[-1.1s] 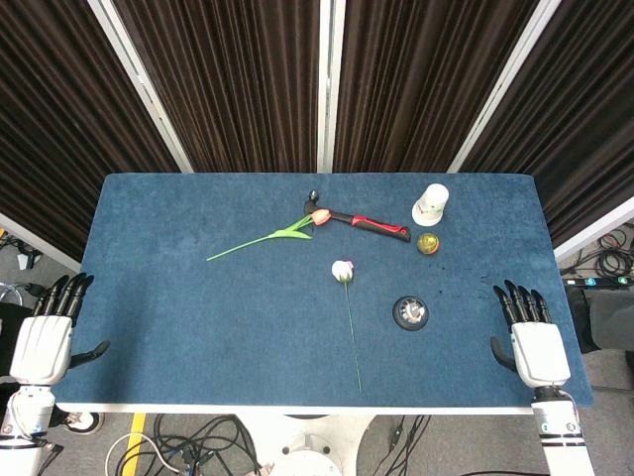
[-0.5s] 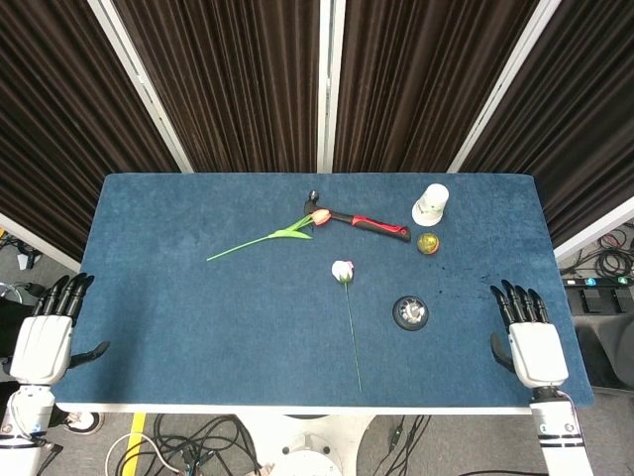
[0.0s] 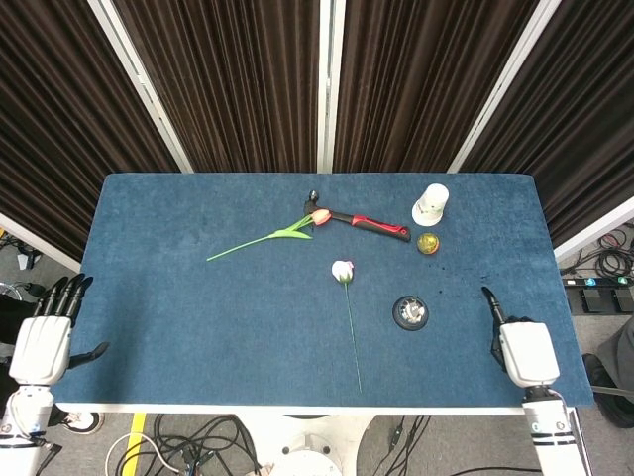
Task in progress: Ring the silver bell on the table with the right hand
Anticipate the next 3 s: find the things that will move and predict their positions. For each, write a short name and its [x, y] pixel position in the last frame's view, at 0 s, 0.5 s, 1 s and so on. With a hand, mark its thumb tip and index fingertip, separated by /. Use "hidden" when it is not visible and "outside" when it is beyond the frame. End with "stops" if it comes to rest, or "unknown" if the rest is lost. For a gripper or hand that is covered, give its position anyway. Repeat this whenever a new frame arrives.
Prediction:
left robot hand: [106, 345]/[91, 279] [101, 345]/[84, 280] stops
right robot hand: [496, 336]/[484, 289] [448, 346]/[430, 305] [436, 345]/[417, 305] [437, 344]/[417, 304] [436, 346]/[418, 307] [435, 346]/[417, 306] [470, 326]/[458, 277]

